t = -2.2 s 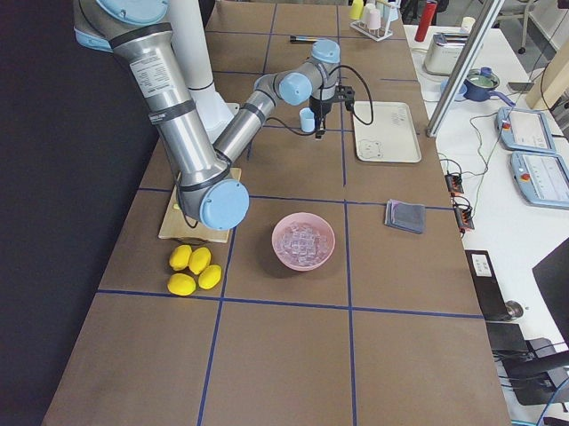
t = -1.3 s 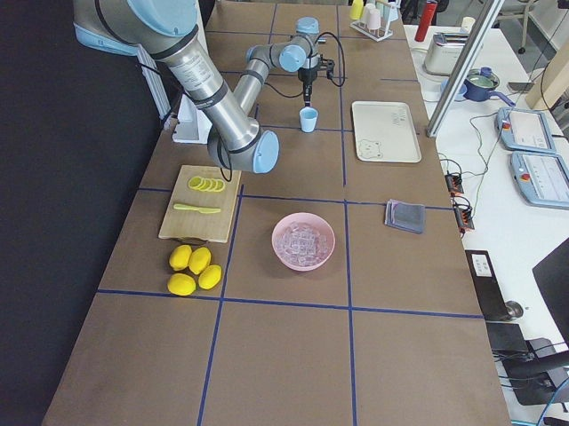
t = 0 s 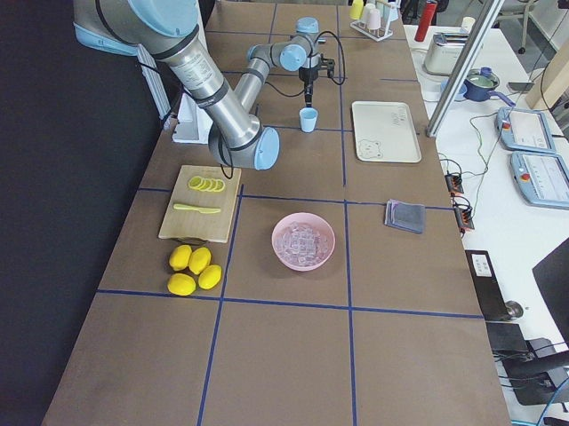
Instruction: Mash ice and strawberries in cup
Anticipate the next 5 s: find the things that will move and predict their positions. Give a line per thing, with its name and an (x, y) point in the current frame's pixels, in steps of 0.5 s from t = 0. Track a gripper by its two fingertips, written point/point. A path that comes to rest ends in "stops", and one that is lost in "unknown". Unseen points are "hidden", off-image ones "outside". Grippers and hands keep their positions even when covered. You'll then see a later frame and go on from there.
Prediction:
robot's left gripper: outside outside/(328, 1) (324, 14)/(325, 22) (314, 37)/(315, 45) (308, 50)/(310, 60) (309, 56)/(311, 65) (309, 56)/(311, 65) (309, 57)/(311, 64) (310, 58)/(311, 62) (311, 50)/(312, 53) (314, 59)/(316, 63)
robot's right gripper: (309, 100)/(309, 107) (312, 93)/(311, 106) (322, 96)/(322, 110) (331, 113)/(333, 128) (332, 123)/(336, 140) (332, 123)/(336, 140) (332, 122)/(336, 139) (332, 121)/(336, 138) (332, 121)/(336, 138) (331, 124)/(335, 141) (333, 148)/(338, 166)

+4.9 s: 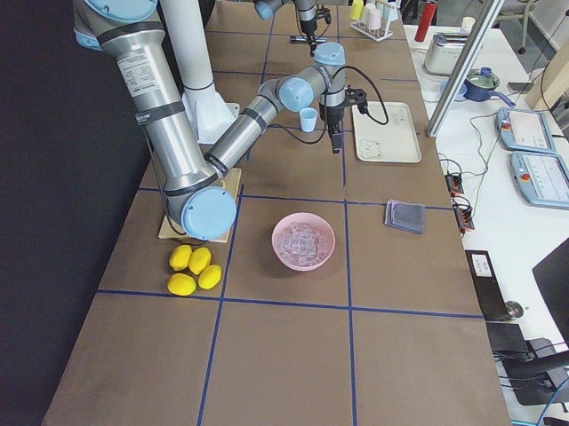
robot's left gripper: (315, 56)/(316, 60) (310, 81)/(312, 84) (308, 96)/(310, 101) (310, 104)/(312, 108) (310, 103)/(313, 109) (310, 96)/(314, 108) (320, 69)/(321, 81) (328, 38)/(327, 49) (326, 12)/(323, 22) (323, 16)/(321, 25) (323, 22)/(324, 30)
robot's right gripper: (332, 143)/(338, 161) (333, 166)/(339, 187) (333, 193)/(342, 217) (333, 210)/(342, 236) (333, 211)/(342, 237) (332, 213)/(341, 240) (324, 238)/(331, 266) (314, 261)/(319, 292) (316, 261)/(321, 294) stops

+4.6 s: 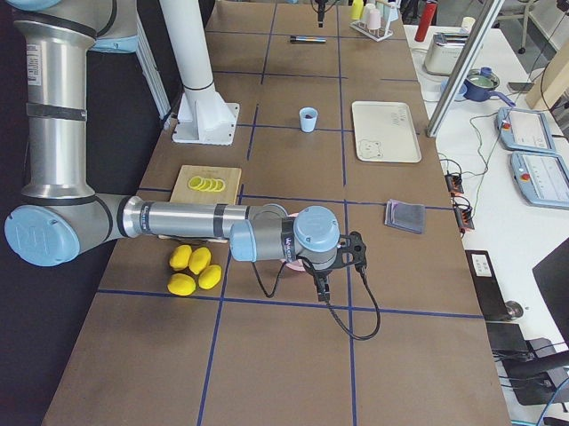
steel muddler with black tip: (308, 39) (308, 39) (308, 39) (308, 39) (308, 39) (308, 39) (309, 38) (310, 37) (318, 31) (326, 24) (334, 17)
robot's left gripper: (323, 18)/(321, 27) (323, 23)/(324, 31) (319, 31)/(320, 39) (317, 35)/(318, 43) (316, 35)/(317, 43) (316, 35)/(316, 43) (316, 39)/(316, 43) (320, 36)/(320, 38) (333, 20)/(333, 22) (346, 12)/(345, 14) (350, 4)/(349, 6)
robot's right gripper: (318, 259)/(323, 291) (318, 258)/(324, 290) (319, 258)/(324, 290) (319, 257)/(325, 289) (320, 257)/(326, 289) (321, 256)/(327, 288) (321, 256)/(327, 288) (321, 256)/(327, 288) (321, 256)/(326, 288) (317, 251)/(322, 283) (314, 248)/(319, 280)

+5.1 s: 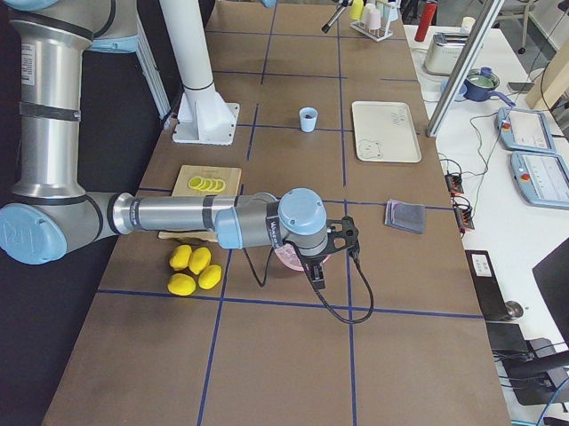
steel muddler with black tip: (335, 16) (319, 31) (310, 44) (315, 53) (320, 62) (324, 68) (324, 71) (323, 76) (323, 80) (324, 85) (322, 88)
robot's left gripper: (349, 4)/(348, 5) (330, 20)/(328, 20) (317, 38)/(315, 40) (320, 49)/(318, 51) (327, 54)/(325, 56) (332, 58)/(330, 60) (332, 62)/(330, 64) (330, 66)/(328, 68) (331, 71)/(329, 73) (331, 76)/(329, 78) (331, 79)/(329, 81)
robot's right gripper: (314, 248)/(319, 280) (312, 255)/(317, 288) (310, 262)/(313, 294) (308, 263)/(312, 296) stops

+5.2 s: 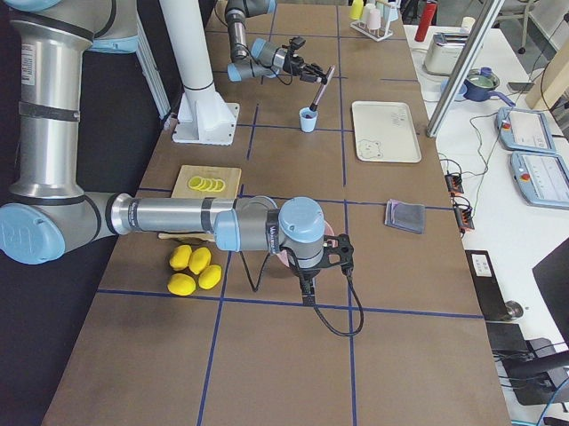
steel muddler with black tip: (322, 90) (319, 94) (318, 97) (318, 99) (318, 100) (319, 96) (320, 91) (320, 83) (321, 65) (322, 47) (323, 42)
robot's left gripper: (330, 80)/(328, 82) (326, 84)/(324, 86) (326, 88)/(324, 90) (326, 89)/(324, 92) (326, 90)/(324, 93) (326, 91)/(324, 94) (327, 87)/(325, 90) (327, 71)/(324, 73) (326, 50)/(323, 51) (331, 34)/(327, 34) (335, 32)/(332, 32)
robot's right gripper: (306, 266)/(309, 298) (307, 265)/(309, 298) (307, 265)/(310, 297) (308, 265)/(311, 297) (307, 265)/(310, 297) (308, 265)/(311, 297) (308, 265)/(311, 297) (309, 264)/(312, 296) (310, 262)/(314, 294) (314, 257)/(319, 289) (316, 253)/(321, 285)

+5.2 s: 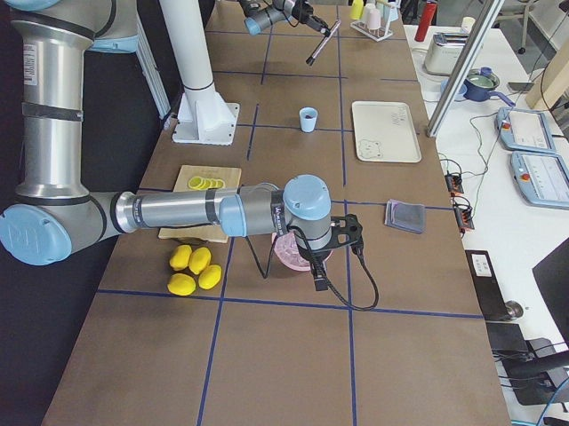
steel muddler with black tip: (324, 42) (318, 33) (312, 25) (307, 20) (303, 24) (305, 27) (306, 30) (308, 33) (308, 35) stops
robot's left gripper: (334, 35)/(331, 35) (330, 37)/(329, 37) (326, 23)/(326, 23) (316, 19)/(316, 19) (312, 25)/(312, 26) (311, 27)/(311, 29) (314, 31)/(314, 33) (316, 33)/(316, 36) (317, 34)/(316, 37) (319, 30)/(318, 37) (318, 25)/(316, 35)
robot's right gripper: (316, 253)/(321, 284) (318, 251)/(323, 282) (323, 247)/(329, 278) (326, 244)/(333, 275) stops

